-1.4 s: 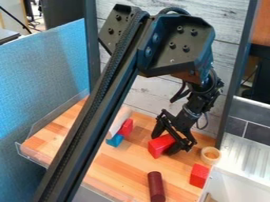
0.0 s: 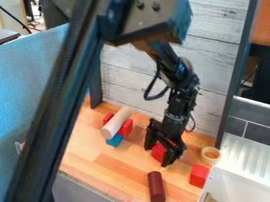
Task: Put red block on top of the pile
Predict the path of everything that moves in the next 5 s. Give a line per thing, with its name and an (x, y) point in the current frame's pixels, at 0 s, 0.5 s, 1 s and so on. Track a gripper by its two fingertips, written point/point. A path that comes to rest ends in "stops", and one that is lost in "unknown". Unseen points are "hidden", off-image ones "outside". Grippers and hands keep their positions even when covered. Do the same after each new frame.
red rectangular block: (165, 151) (165, 150) (165, 149) (164, 147) (160, 140) (149, 125) (140, 118) (132, 110) (128, 105) (126, 108) (126, 111)
black robot gripper: (147, 149)/(164, 165) (149, 141)/(166, 158) (153, 140)/(169, 156) (156, 143)/(169, 156) (153, 136)/(168, 147) (139, 126)/(158, 132) (131, 121)/(148, 121) (123, 116)/(139, 111) (120, 113)/(134, 103) (122, 114)/(132, 105) (121, 119)/(132, 108)

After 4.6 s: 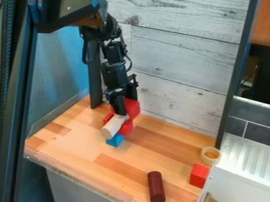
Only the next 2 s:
red rectangular block: (126, 108) (126, 112) (127, 114) (128, 116) (128, 117)
light wooden cylinder: (116, 123) (122, 127) (147, 141) (172, 155) (186, 164)
red arch block: (119, 125) (120, 127) (121, 133) (122, 140) (122, 143)
black robot gripper: (122, 115)/(132, 105) (121, 119)/(132, 108) (122, 121)/(134, 110) (123, 123)/(135, 112) (124, 124)/(135, 113)

